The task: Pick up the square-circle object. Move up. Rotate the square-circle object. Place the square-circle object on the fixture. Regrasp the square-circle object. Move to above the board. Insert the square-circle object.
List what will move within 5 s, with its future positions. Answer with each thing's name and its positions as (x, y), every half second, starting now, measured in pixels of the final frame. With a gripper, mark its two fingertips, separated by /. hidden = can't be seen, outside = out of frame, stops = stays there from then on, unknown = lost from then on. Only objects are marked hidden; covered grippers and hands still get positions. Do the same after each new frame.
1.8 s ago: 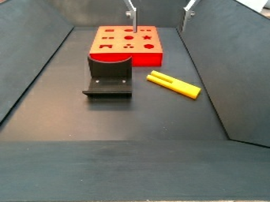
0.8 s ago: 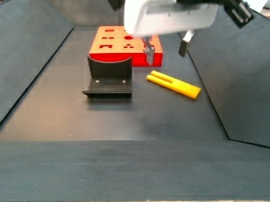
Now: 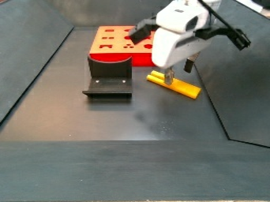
yellow two-pronged peg: (175, 85) (175, 85) (176, 84) (177, 83) (177, 81) (177, 72) (176, 66) (176, 65) (176, 66) (176, 67) (174, 66)
gripper: (169, 83)/(185, 72) (167, 90)/(182, 78) (171, 86)/(178, 81) (170, 87)/(177, 82) (170, 86)/(176, 80) (172, 74)/(179, 69) (168, 69)/(176, 64) (167, 67)/(178, 64) (165, 66)/(180, 65) (165, 64)/(180, 66) (165, 63)/(180, 68)

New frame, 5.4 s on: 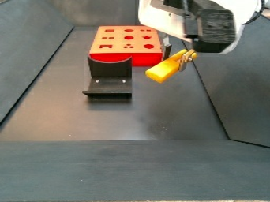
yellow two-pronged peg: (172, 65) (171, 66) (172, 65) (173, 64) (173, 64) (173, 65) (174, 65) (174, 69) (173, 74) (171, 85) (168, 93)
gripper: (166, 62)/(179, 68) (168, 62)/(178, 69) (170, 61)/(175, 70) (173, 61)/(173, 69) (175, 62)/(170, 69) (177, 63)/(168, 68) (179, 64)/(166, 66) (180, 65)/(165, 65) (180, 73)/(165, 72) (176, 86)/(163, 86) (179, 95)/(155, 95)

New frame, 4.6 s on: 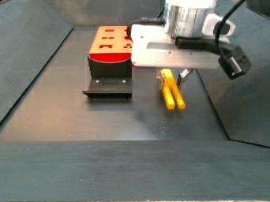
yellow two-pronged peg: (170, 87) (168, 94) stops
gripper: (176, 89)/(162, 88) (182, 95)/(152, 95) (184, 82)/(153, 82) (188, 67)/(155, 66) (187, 64)/(158, 69) (182, 62)/(162, 73) (177, 60)/(167, 76) (172, 59)/(173, 77) (167, 59)/(179, 77) (162, 60)/(185, 76) (158, 61)/(188, 74)

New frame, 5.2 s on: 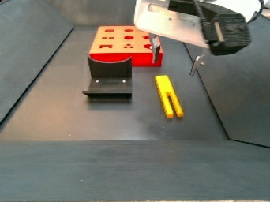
yellow two-pronged peg: (168, 94) (168, 94) (168, 94) (168, 94) (168, 94) (170, 89) (172, 76) (175, 61) (177, 44) (174, 28) (159, 20)
gripper: (157, 62)/(189, 73) (155, 65)/(190, 70) (156, 68)/(190, 70) (155, 82)/(186, 84) (154, 92)/(184, 94) (161, 91)/(175, 92) (163, 78)/(178, 79) (164, 63)/(180, 64) (168, 43)/(185, 45) (165, 27)/(182, 29) (148, 21)/(164, 22)

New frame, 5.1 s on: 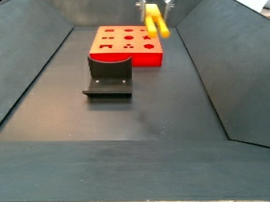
yellow two-pronged peg: (155, 19) (140, 16) (126, 18) (115, 20) (108, 23) (110, 39) (109, 57) (109, 64) stops
gripper: (145, 20)/(161, 21) (131, 18)/(147, 18) (118, 20)/(134, 21) (106, 20)/(122, 21) (100, 18)/(116, 19) (102, 36)/(117, 36) (103, 63)/(116, 62) (102, 66)/(116, 66) (91, 56)/(122, 57) (87, 34)/(121, 34) (102, 32)/(137, 32)

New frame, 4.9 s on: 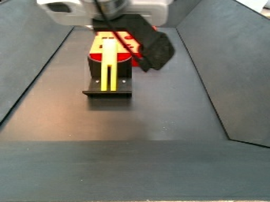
gripper: (98, 32)/(133, 32) (118, 32)/(153, 33) (137, 39)/(167, 43) (140, 39)/(165, 45) (142, 40)/(162, 47) (145, 42)/(157, 48) (147, 44)/(152, 46) (142, 44)/(143, 45) (132, 45)/(131, 46) (123, 45)/(120, 46) (116, 45)/(112, 46)

